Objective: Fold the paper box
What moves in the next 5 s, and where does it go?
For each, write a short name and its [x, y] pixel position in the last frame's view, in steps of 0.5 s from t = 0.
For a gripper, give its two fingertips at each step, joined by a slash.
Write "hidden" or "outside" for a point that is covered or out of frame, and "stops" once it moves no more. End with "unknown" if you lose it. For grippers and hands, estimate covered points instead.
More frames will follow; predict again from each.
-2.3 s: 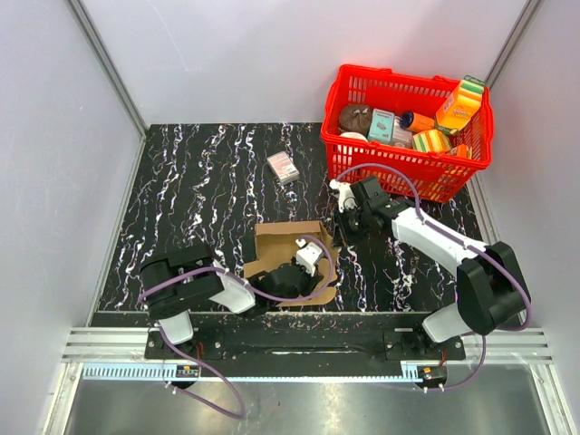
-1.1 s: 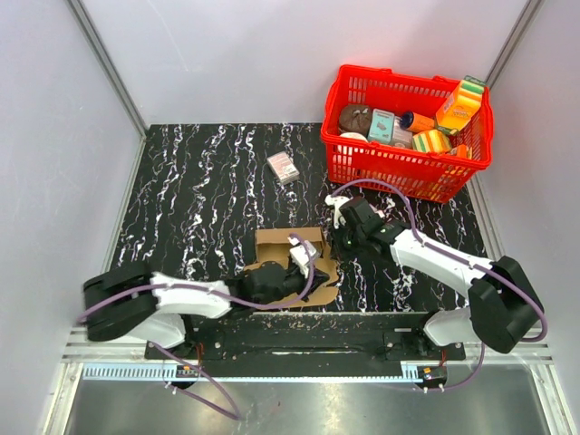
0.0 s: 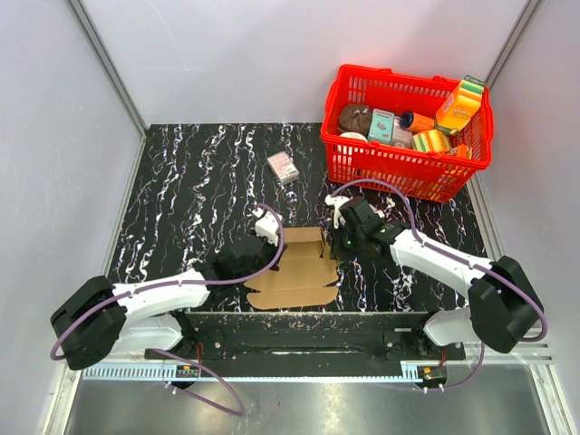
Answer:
right gripper: [336, 259]/[331, 247] [336, 259]/[331, 247] [336, 259]/[331, 247] [331, 262]/[327, 247] [324, 263]/[322, 246] [315, 261]/[316, 245] [303, 257]/[308, 241] [318, 255]/[307, 244] [327, 259]/[317, 244] [329, 261]/[322, 242] [325, 258]/[317, 241]

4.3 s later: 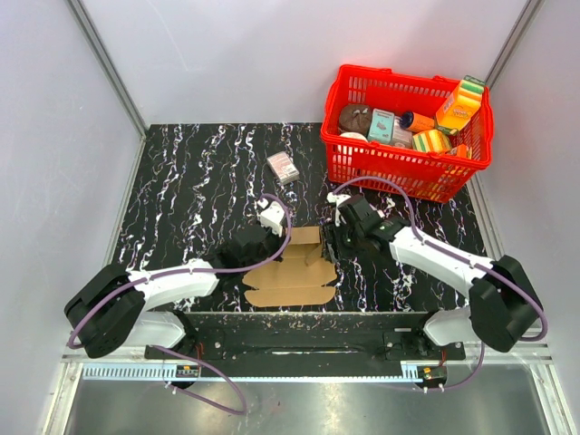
left gripper: [282, 262]/[290, 240] [282, 260]/[291, 238] [283, 259]/[292, 236] [282, 260]/[293, 237] [281, 263]/[294, 240] [279, 234]/[292, 217] [281, 234]/[293, 218] [281, 234]/[294, 219] [282, 234]/[296, 219] stops
right gripper: [331, 262]/[324, 243] [327, 259]/[319, 242] [323, 257]/[315, 241] [320, 256]/[312, 241] [319, 256]/[309, 242] stops

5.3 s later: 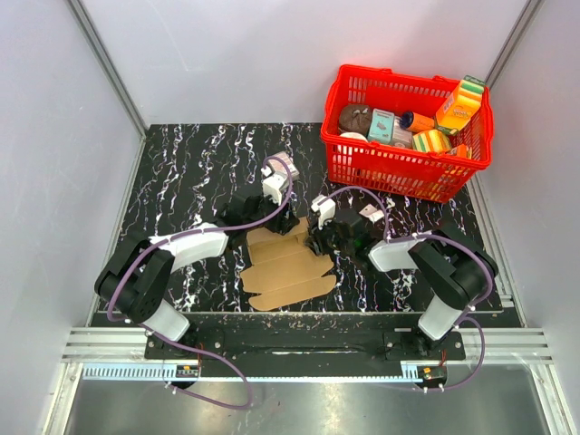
brown cardboard box: [286, 265] [296, 268] [303, 269] stops
left gripper: [284, 235]/[299, 221] [284, 235]/[299, 221] [285, 235]/[300, 222] [285, 235]/[302, 222] [285, 235]/[302, 222] [283, 236]/[299, 222] [268, 239]/[282, 223] [265, 252]/[279, 234] [264, 260]/[278, 242] [268, 263]/[281, 244] [269, 265]/[284, 246]
right gripper: [317, 255]/[305, 241] [317, 251]/[306, 236] [320, 250]/[307, 234] [320, 249]/[307, 233] [315, 249]/[305, 235] [317, 252]/[306, 235] [323, 242]/[312, 227] [317, 242]/[302, 229] [313, 242]/[296, 231] [313, 243]/[297, 232] [317, 241]/[302, 230]

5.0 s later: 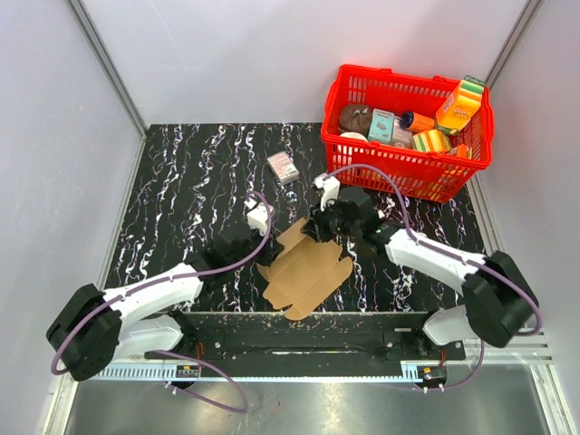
brown cardboard box: [302, 268] [302, 268] [302, 268] [302, 268] [302, 268] [302, 268] [305, 269] [309, 270] [314, 271] [317, 269] [326, 265]
left gripper: [269, 266]/[284, 247] [264, 252]/[279, 233] [268, 259]/[282, 235] [295, 266]/[300, 241] [325, 259]/[317, 243] [333, 260]/[326, 247] [333, 259]/[327, 246] [333, 257]/[328, 245] [332, 254]/[326, 243] [314, 247]/[310, 239] [300, 256]/[296, 250]
right gripper: [317, 241]/[303, 230] [332, 247]/[324, 231] [345, 265]/[340, 254] [354, 273]/[345, 264] [359, 274]/[349, 264] [366, 278]/[359, 270] [368, 278]/[359, 267] [370, 278]/[360, 265] [373, 274]/[361, 258] [381, 255]/[367, 234] [386, 260]/[374, 240]

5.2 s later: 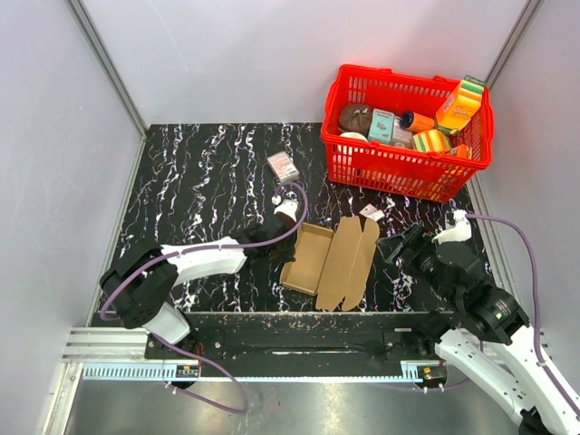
brown cardboard box: [330, 263] [323, 256] [316, 254] stops
small pink and white packet: [372, 213] [372, 213] [372, 213] [372, 213] [371, 213] [371, 213] [373, 210] [380, 200] [360, 197] [303, 243] [303, 266]
left gripper: [294, 259]/[290, 255] [289, 263]/[285, 259] [282, 264]/[277, 261] [280, 264]/[275, 260] [280, 264]/[275, 260] [280, 264]/[275, 260] [280, 264]/[275, 260] [280, 263]/[276, 260] stops
right gripper: [388, 263]/[377, 242] [383, 253]/[375, 237] [382, 230]/[374, 222] [379, 223]/[369, 214] [377, 220]/[369, 211] [377, 219]/[372, 213] [377, 217]/[375, 213] [385, 207]/[382, 203] [366, 207]/[364, 202] [313, 245]/[310, 241] [336, 250]/[325, 237]

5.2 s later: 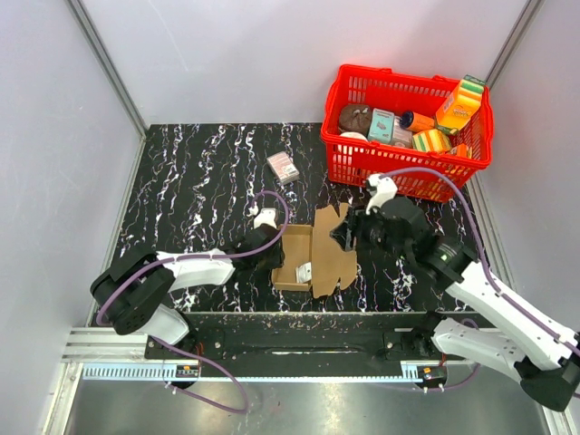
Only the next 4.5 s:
left gripper: [283, 265]/[280, 256] [283, 265]/[280, 256] [283, 265]/[280, 256] [283, 265]/[281, 256] [288, 257]/[287, 243] [274, 252]/[274, 234] [253, 260]/[253, 245] [269, 267]/[272, 252] [280, 268]/[283, 253] [279, 266]/[280, 250]
right gripper: [346, 250]/[332, 234] [348, 258]/[338, 245] [352, 257]/[342, 247] [352, 252]/[343, 245] [351, 251]/[343, 245] [353, 251]/[345, 245] stops

